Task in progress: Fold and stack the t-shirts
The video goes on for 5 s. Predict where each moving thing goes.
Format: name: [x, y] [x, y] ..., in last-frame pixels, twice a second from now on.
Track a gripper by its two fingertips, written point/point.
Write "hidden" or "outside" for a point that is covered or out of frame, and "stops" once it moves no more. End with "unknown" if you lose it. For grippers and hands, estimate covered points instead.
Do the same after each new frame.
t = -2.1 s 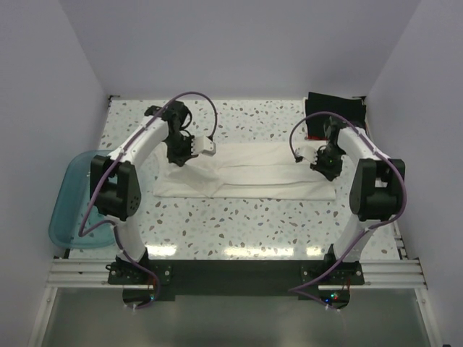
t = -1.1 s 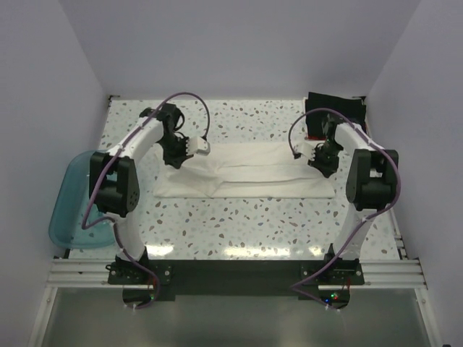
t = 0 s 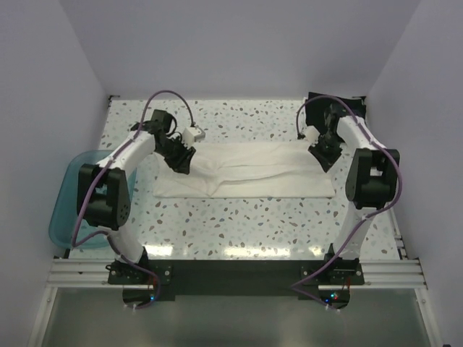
robot's left gripper: [186, 168]/[190, 173] [172, 173]/[177, 176] [165, 178]/[171, 178] [168, 179]/[174, 178] [169, 180]/[175, 179] [173, 176]/[173, 176] [179, 155]/[179, 155] [187, 145]/[188, 144] [181, 139]/[184, 138] [193, 164]/[196, 164] [189, 158]/[192, 158]
robot's right gripper: [325, 171]/[326, 170] [312, 169]/[316, 164] [241, 173]/[247, 167] [212, 188]/[220, 187] [207, 193]/[213, 194] [209, 192]/[209, 192] [216, 173]/[216, 173] [220, 165]/[222, 166] [242, 155]/[245, 158] [260, 158]/[263, 157] [290, 158]/[294, 155]

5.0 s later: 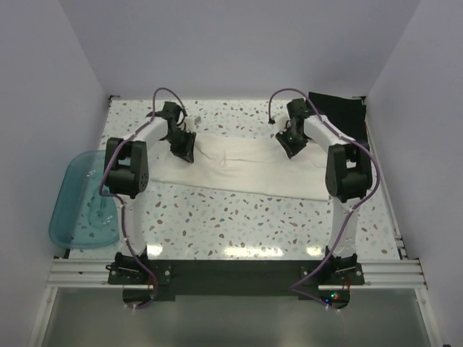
white t-shirt with black print: [241, 166] [236, 155] [238, 168] [242, 186] [242, 178] [240, 182] [235, 185] stops
robot's left gripper: [190, 161]/[193, 162] [181, 127]/[189, 130] [173, 134]/[182, 136] [195, 152]/[201, 154] [211, 132]/[218, 135] [204, 115]/[214, 120] [166, 124]/[183, 137] [192, 206]/[187, 233] [213, 252]/[199, 271] [215, 255]/[206, 267] [213, 259]/[212, 259]
robot's right gripper: [289, 157]/[292, 155] [296, 164]/[299, 161] [288, 216]/[289, 212] [271, 219]/[272, 214] [281, 211]/[281, 207] [267, 233]/[268, 229] [246, 223]/[246, 211] [261, 243]/[251, 219] [283, 263]/[271, 249] [280, 262]/[271, 252] [271, 255]/[270, 255]

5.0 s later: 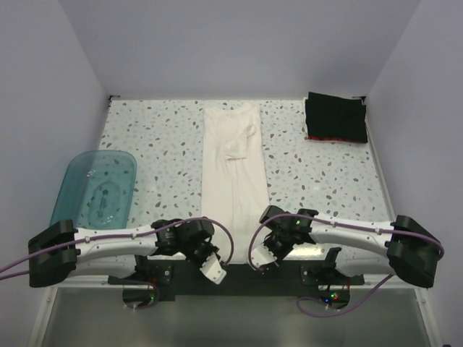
white t-shirt with black print: [235, 185] [235, 182] [234, 167] [232, 158] [232, 154] stops
robot's left gripper: [212, 259]/[212, 260] [213, 240]/[213, 241] [210, 204]/[210, 204] [210, 166]/[210, 167] [211, 149]/[211, 149] [212, 147]/[212, 151] [193, 137]/[195, 149] [206, 181]/[206, 196] [207, 192]/[207, 202] [208, 177]/[208, 177] [204, 178]/[204, 178]
robot's right gripper: [271, 256]/[270, 254] [267, 244]/[267, 244] [265, 206]/[265, 206] [260, 174]/[260, 173] [260, 159]/[259, 158] [261, 159]/[260, 152] [267, 160]/[267, 148] [260, 202]/[258, 191] [259, 198]/[258, 195] [256, 180]/[256, 180] [264, 174]/[264, 174]

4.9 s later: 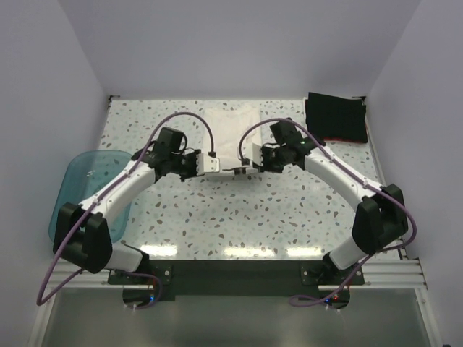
white t-shirt with black print: [231, 142] [241, 180] [241, 190] [241, 185] [242, 181] [239, 177] [240, 174] [243, 173] [251, 166] stops
robot's left gripper: [205, 172]/[205, 172] [203, 200]/[203, 200] [211, 165]/[211, 165] [217, 165]/[217, 165] [219, 156]/[219, 156] [218, 150]/[218, 150] [219, 144]/[219, 144] [222, 143]/[222, 143] [211, 129]/[217, 135] [233, 142]/[237, 147] [237, 181]/[240, 180]
robot's right gripper: [261, 169]/[261, 168] [273, 197]/[273, 196] [274, 175]/[274, 175] [269, 173]/[269, 172] [266, 159]/[266, 159] [266, 160]/[266, 160] [268, 151]/[268, 151] [274, 154]/[274, 154] [274, 142]/[278, 130] [265, 133]/[273, 123] [264, 181]/[268, 181]

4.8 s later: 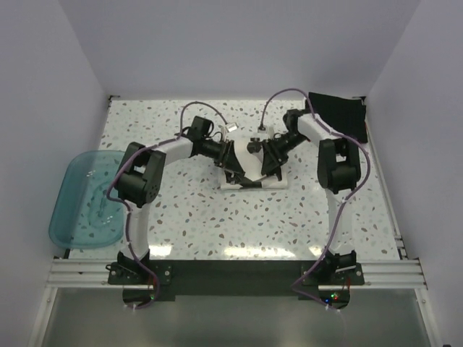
white t-shirt with black print: [252, 164] [253, 165] [253, 166] [253, 166] [253, 164] [252, 161] [251, 159] [256, 154] [269, 139] [282, 119] [289, 107]
robot's left gripper: [241, 171]/[244, 172] [229, 179]/[231, 176] [252, 155]/[255, 168] [278, 180]/[276, 195] [278, 186]/[278, 186] [279, 177]/[279, 177] [277, 173]/[277, 173] [275, 158]/[278, 169] [245, 137]/[254, 153] [238, 142]/[249, 157] [236, 142]/[246, 158]
robot's right gripper: [262, 173]/[266, 173] [268, 176]/[273, 179] [284, 158]/[293, 162] [289, 161]/[302, 172] [286, 166]/[298, 181] [274, 156]/[282, 173] [265, 148]/[269, 161] [270, 145]/[270, 145] [279, 117]/[280, 117] [289, 95]/[290, 95] [296, 86]/[297, 86]

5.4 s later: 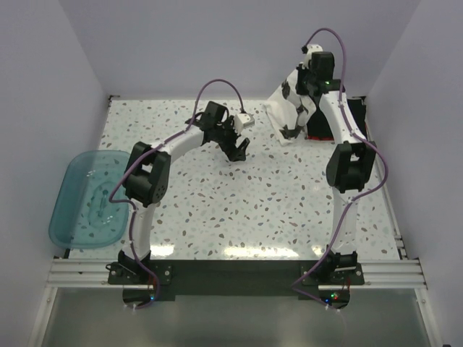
white t-shirt with black print: [290, 108] [296, 104] [301, 102] [311, 102] [321, 104] [326, 108] [328, 112] stops
robot's left gripper: [236, 143]/[245, 159] [237, 144]/[246, 160] [238, 144]/[246, 160] [238, 144]/[246, 160] [238, 145]/[246, 160] [237, 146]/[246, 161] [238, 146]/[246, 162] [238, 147]/[246, 162] [236, 145]/[246, 160] [213, 123]/[229, 135] [177, 156]/[197, 167]
robot's right gripper: [298, 87]/[299, 87] [301, 83]/[302, 83] [308, 80]/[309, 80] [319, 77]/[320, 77] [338, 82]/[339, 82] [343, 85]/[344, 85] [347, 91]/[348, 90] [346, 91]/[362, 79] [330, 95]/[351, 82] [300, 92]/[323, 80] [289, 160]/[311, 150]

